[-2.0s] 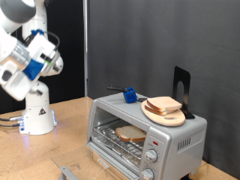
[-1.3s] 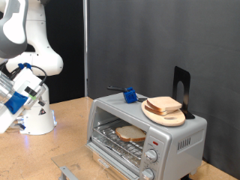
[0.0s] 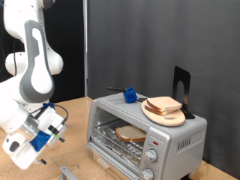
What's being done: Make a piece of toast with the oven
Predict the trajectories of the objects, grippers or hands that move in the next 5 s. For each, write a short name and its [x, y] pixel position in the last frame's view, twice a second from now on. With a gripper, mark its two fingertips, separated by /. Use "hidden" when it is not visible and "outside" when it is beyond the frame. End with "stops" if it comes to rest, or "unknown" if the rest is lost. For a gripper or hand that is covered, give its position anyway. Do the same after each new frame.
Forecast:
glass toaster oven door: [92, 168] [92, 168] [92, 167] [95, 162] [103, 148] [113, 139] [116, 137] stops
gripper: [46, 162]/[62, 143] [53, 167]/[68, 148] [61, 165]/[75, 146] [65, 149]/[76, 129] [76, 131]/[84, 110] [93, 117]/[99, 97] [89, 114]/[97, 96] [74, 113]/[85, 94] [73, 105]/[80, 84] [81, 117]/[89, 93] [88, 124]/[97, 99]

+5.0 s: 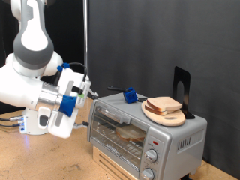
gripper: [88, 124]/[97, 99] [88, 132]/[96, 107] [95, 139]/[102, 113] [109, 156]/[117, 128] outside/[122, 154] outside/[125, 170] outside/[127, 169] outside/[138, 170] outside/[147, 166] outside/[149, 165] outside/[149, 169]

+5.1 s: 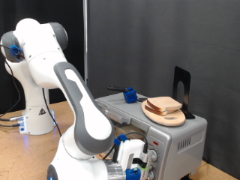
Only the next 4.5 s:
gripper: [147, 178]/[149, 170] [147, 178]/[149, 171] [148, 178]/[148, 170] [148, 177]/[147, 169] [148, 177]/[146, 169] [150, 176]/[148, 168] [148, 176]/[147, 169] [139, 178]/[139, 172] outside/[140, 170] outside/[130, 155]

